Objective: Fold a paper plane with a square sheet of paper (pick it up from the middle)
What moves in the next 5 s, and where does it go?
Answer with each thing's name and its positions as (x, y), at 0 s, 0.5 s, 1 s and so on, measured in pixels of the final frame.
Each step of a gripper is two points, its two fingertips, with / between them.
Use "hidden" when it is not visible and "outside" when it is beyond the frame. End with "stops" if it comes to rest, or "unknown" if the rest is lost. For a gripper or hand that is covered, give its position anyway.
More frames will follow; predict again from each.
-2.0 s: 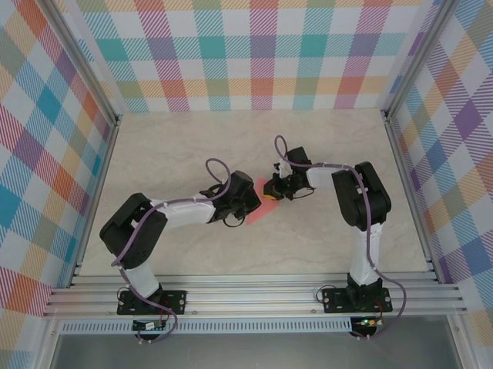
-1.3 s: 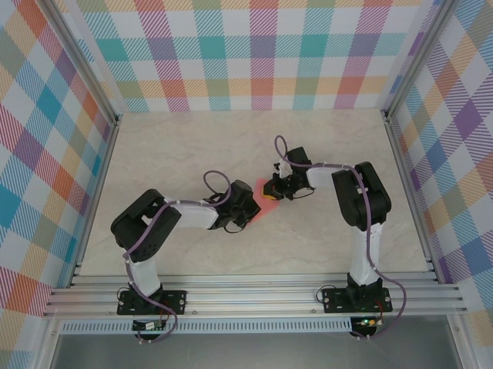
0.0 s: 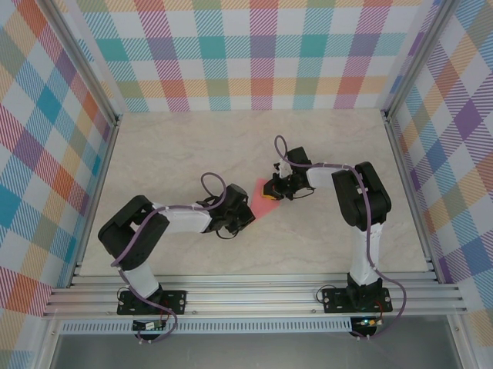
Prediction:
robot's left gripper: (251, 220)/(252, 219) (241, 227)/(242, 226) (249, 204)/(254, 201) (252, 205)/(259, 203) stops
robot's right gripper: (263, 196)/(263, 196) (263, 196)/(263, 196) (265, 204)/(265, 204) (278, 195)/(283, 198) (279, 199)/(285, 203) (279, 203)/(284, 207) (279, 203)/(284, 207) (276, 204)/(281, 207) (269, 201)/(276, 205) (266, 194)/(272, 198) (265, 196)/(268, 198)

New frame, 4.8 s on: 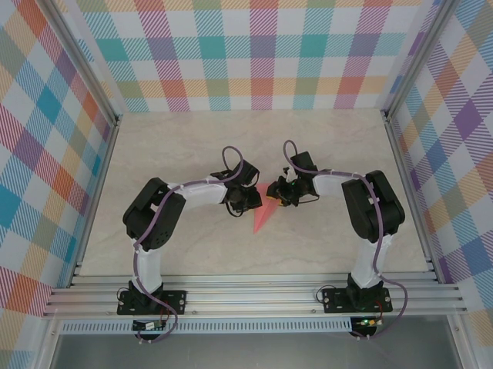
pink folded paper: (265, 202) (267, 195) (279, 187) (297, 190) (296, 196) (283, 206) (272, 208) (263, 208) stops
robot's left gripper: (253, 206)/(257, 204) (250, 203)/(255, 202) (231, 191)/(238, 188) (223, 194)/(231, 190) (220, 196)/(230, 190) (217, 199)/(226, 193) (216, 197)/(226, 191) (214, 198)/(224, 191) (219, 203)/(229, 197) (226, 205)/(236, 199) (232, 208)/(241, 202)
robot's right gripper: (266, 197)/(270, 200) (265, 191)/(266, 191) (281, 175)/(281, 175) (296, 178)/(297, 178) (294, 184)/(294, 184) (277, 197)/(279, 196) (257, 201)/(264, 199) (247, 191)/(260, 194) (269, 184)/(276, 187) (270, 197)/(274, 199) (267, 211)/(270, 212)

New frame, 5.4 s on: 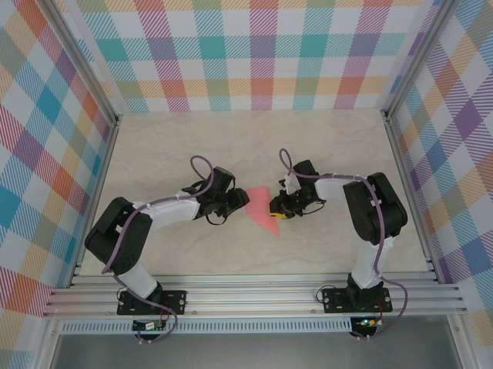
pink folded paper: (260, 208) (260, 207) (260, 205) (260, 205) (260, 205) (257, 204) (257, 191) (256, 193) (255, 198) (255, 201) (256, 204)
robot's left gripper: (236, 207)/(245, 200) (238, 208)/(248, 202) (238, 208)/(248, 202) (238, 208)/(248, 202) (238, 208)/(248, 202) (236, 202)/(245, 196) (238, 197)/(244, 188) (242, 192)/(247, 184) (244, 189)/(247, 186) (247, 198)/(247, 198) (246, 197)/(246, 197)
robot's right gripper: (269, 213)/(272, 214) (270, 209)/(274, 212) (271, 201)/(279, 205) (265, 206)/(273, 209) (264, 210)/(271, 212) (265, 209)/(265, 209) (265, 196)/(266, 196) (265, 199)/(265, 199) (264, 202)/(265, 203) (269, 205)/(278, 209) (261, 219)/(271, 214)

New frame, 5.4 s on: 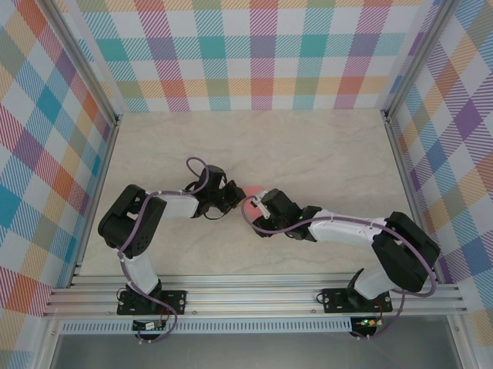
robot's left gripper: (246, 197)/(246, 197) (246, 197)/(246, 197) (246, 197)/(246, 197) (247, 197)/(247, 197) (242, 200)/(247, 195) (237, 200)/(245, 191) (237, 201)/(245, 189) (243, 199)/(248, 193) stops

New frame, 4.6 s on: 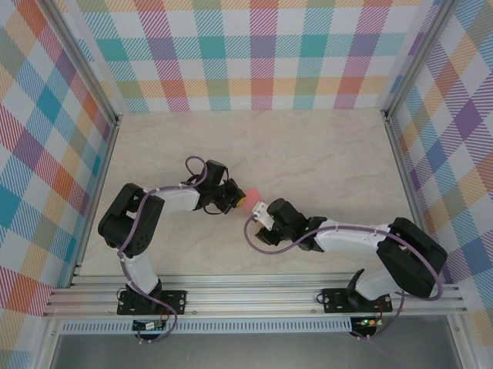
robot's left gripper: (245, 199)/(245, 199) (245, 200)/(245, 200) (246, 199)/(246, 199) (246, 199)/(246, 199) (236, 201)/(244, 193) (230, 200)/(240, 189) (230, 202)/(240, 191) (234, 206)/(243, 197) (239, 202)/(239, 202) stops
robot's right gripper: (259, 230)/(266, 220) (258, 226)/(263, 217) (259, 223)/(263, 216) (260, 221)/(262, 218) (261, 217)/(261, 217) (259, 217)/(260, 217) (258, 220)/(260, 219) stops

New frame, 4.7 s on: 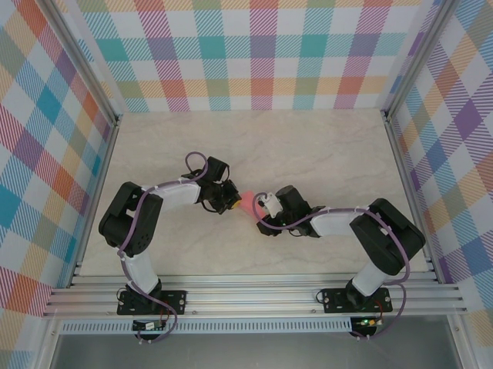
robot's left gripper: (239, 202)/(239, 202) (242, 199)/(242, 199) (241, 200)/(242, 199) (229, 202)/(236, 195) (229, 205)/(238, 196) (229, 204)/(238, 195) (236, 205)/(244, 197) (238, 203)/(238, 203) (230, 206)/(237, 200) (229, 201)/(235, 196) (253, 205)/(254, 203)

